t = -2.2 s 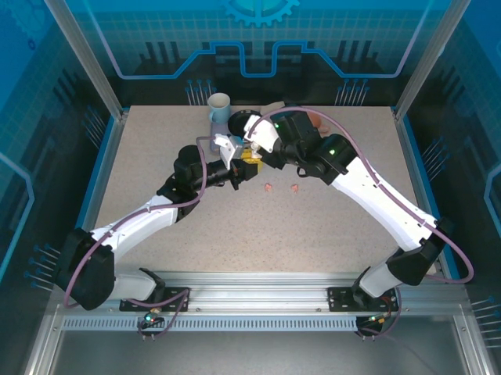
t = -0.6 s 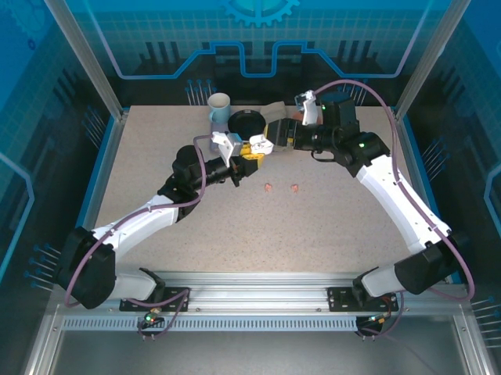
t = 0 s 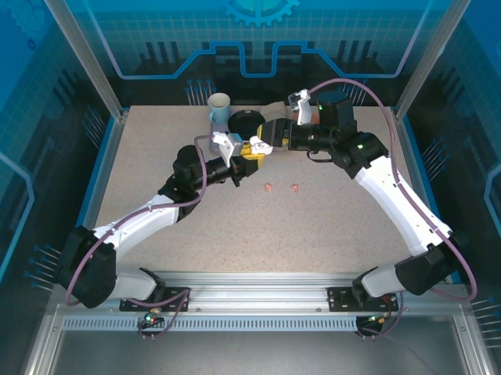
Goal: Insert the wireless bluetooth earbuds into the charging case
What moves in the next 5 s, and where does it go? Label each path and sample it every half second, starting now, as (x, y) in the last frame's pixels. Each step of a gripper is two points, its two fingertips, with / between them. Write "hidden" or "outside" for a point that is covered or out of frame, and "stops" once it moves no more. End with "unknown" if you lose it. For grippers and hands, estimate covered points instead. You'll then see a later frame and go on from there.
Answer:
white charging case: (261, 145) (261, 145) (261, 145) (261, 145) (261, 145) (261, 144) (262, 146) (266, 156) (268, 163) stops
white earbud: (258, 147) (258, 146) (258, 146) (258, 146) (258, 146) (258, 146) (258, 148) (261, 158) (263, 164) stops
robot's left gripper: (260, 151)/(263, 155) (260, 151)/(263, 155) (260, 151)/(263, 155) (260, 151)/(263, 155) (260, 151)/(263, 155) (260, 151)/(263, 155) (260, 151)/(263, 155) (264, 162)/(266, 167) (265, 169)/(266, 174) stops
robot's right gripper: (259, 132)/(273, 135) (268, 137)/(281, 138) (267, 139)/(278, 140) (267, 139)/(275, 139) (265, 140)/(273, 140) (268, 139)/(272, 139) (278, 131)/(280, 131) (274, 146)/(276, 143) (278, 157)/(280, 155) (277, 160)/(279, 158) (272, 162)/(274, 160)

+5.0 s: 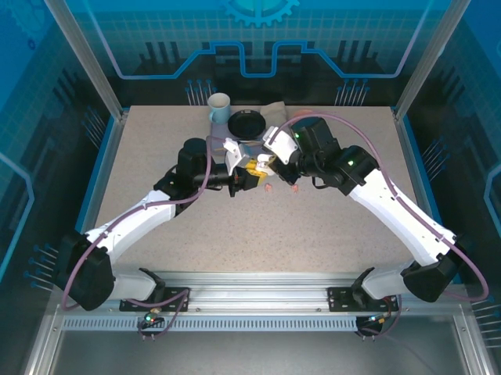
white charging case: (267, 164) (267, 162) (266, 159) (263, 151) (262, 148) stops
white earbud: (262, 165) (262, 163) (261, 161) (259, 154) (258, 150) stops
robot's left gripper: (264, 169)/(266, 174) (264, 169)/(266, 174) (264, 165)/(266, 170) (261, 155)/(263, 160) (261, 154)/(263, 159) (261, 154)/(264, 159) (261, 154)/(264, 159) (261, 154)/(264, 158) (261, 154)/(264, 158) (263, 153)/(265, 158) (265, 153)/(268, 158)
robot's right gripper: (272, 162)/(274, 160) (271, 164)/(275, 157) (267, 148)/(280, 132) (277, 138)/(293, 133) (271, 143)/(286, 139) (278, 142)/(293, 139) (271, 145)/(288, 140) (270, 150)/(286, 144) (278, 142)/(294, 139) (260, 129)/(273, 128) (260, 135)/(269, 135)

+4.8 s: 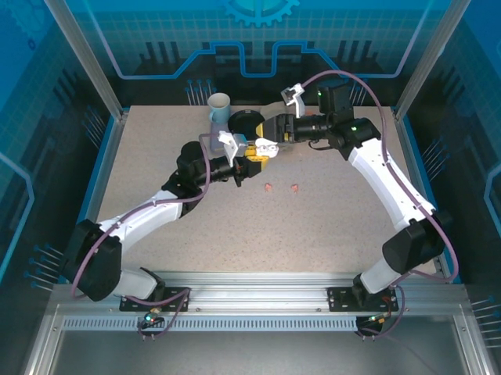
white charging case: (266, 148) (265, 145) (265, 145) (268, 147) (268, 148) (258, 159) (246, 173) hidden hidden hidden (246, 175)
pink charging case: hidden hidden hidden hidden hidden hidden (186, 191) (186, 191) (186, 191) (190, 191) (214, 190)
robot's left gripper: (264, 153)/(267, 157) (263, 150)/(266, 154) (263, 151)/(266, 155) (265, 151)/(267, 155) (266, 151)/(268, 155) (257, 168)/(260, 169) (246, 178)/(249, 176) (235, 182)/(252, 174) (194, 164)/(217, 154) (173, 189)/(197, 178) (201, 195)/(225, 188)
robot's right gripper: (258, 131)/(268, 132) (262, 145)/(269, 144) (266, 127)/(275, 129) (254, 136)/(263, 136) (268, 146)/(279, 145) (288, 154)/(302, 158) (288, 159)/(303, 164) (279, 164)/(294, 167) (244, 173)/(265, 174) (241, 181)/(262, 180) (267, 178)/(288, 180)

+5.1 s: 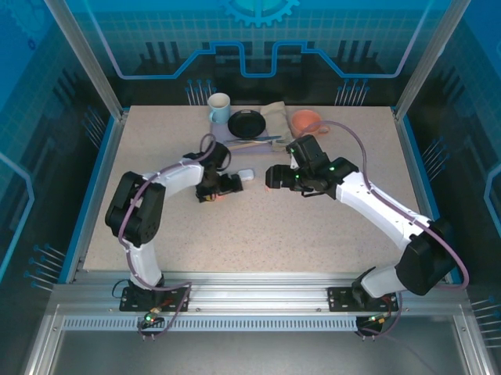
pink charging case: (219, 190) (225, 191) (225, 191) (227, 190) (242, 210) (242, 210) hidden (233, 210) (234, 210) (240, 205) (246, 200)
robot's left gripper: (211, 198)/(236, 191) (186, 177)/(209, 163) (161, 179)/(182, 161) (160, 178)/(181, 159) (168, 177)/(187, 158) (188, 178)/(209, 162) (168, 169)/(188, 150) (151, 167)/(168, 145) (152, 169)/(169, 147) (155, 173)/(171, 151) (159, 180)/(175, 159)
robot's right gripper: (270, 179)/(291, 181) (242, 181)/(261, 177) (214, 189)/(230, 183) (221, 194)/(231, 190) (242, 209)/(251, 206) (254, 219)/(273, 216) (218, 220)/(235, 218) (223, 204)/(243, 194) (225, 212)/(243, 202) (225, 217)/(243, 208) (227, 215)/(241, 209)

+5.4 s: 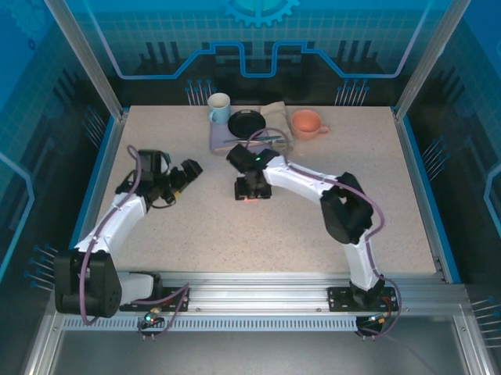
pink charging case: (251, 196) (260, 170) (256, 166) (254, 164) (253, 163) (253, 162) (254, 163) (256, 164) stops
robot's left gripper: (182, 188)/(199, 171) (226, 188)/(242, 183) (242, 176)/(254, 173) (247, 167)/(256, 164) (250, 163)/(257, 161) (254, 162)/(257, 161) (247, 159)/(250, 159) (253, 160)/(255, 160) (258, 165)/(259, 165) stops
robot's right gripper: (243, 197)/(259, 196) (256, 163)/(269, 172) (252, 158)/(262, 171) (250, 156)/(259, 170) (248, 156)/(257, 170) (249, 154)/(259, 170) (283, 132)/(295, 148) (270, 161)/(281, 164) (260, 159)/(271, 160) (275, 165)/(285, 168) (276, 163)/(282, 165)

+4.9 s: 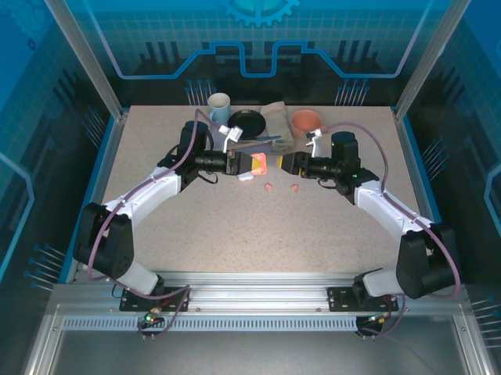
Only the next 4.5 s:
pink charging case: (258, 164) (258, 160) (258, 158) (262, 154) (265, 163) (261, 182) (259, 186) (258, 186) (250, 180) (240, 172)
robot's left gripper: (257, 165)/(259, 165) (258, 161)/(260, 161) (258, 159)/(260, 159) (248, 145)/(256, 147) (245, 159)/(252, 160) (251, 178)/(256, 178) (250, 193)/(255, 191) (253, 193)/(255, 192) (253, 194)/(254, 194) (238, 177)/(241, 179)
robot's right gripper: (278, 162)/(284, 164) (266, 168)/(270, 168) (262, 162)/(263, 163) (269, 151)/(269, 151) (276, 164)/(276, 164) (268, 183)/(268, 183) (266, 184)/(266, 184) (265, 184)/(265, 184) (269, 166)/(279, 158) (281, 160)/(296, 162)

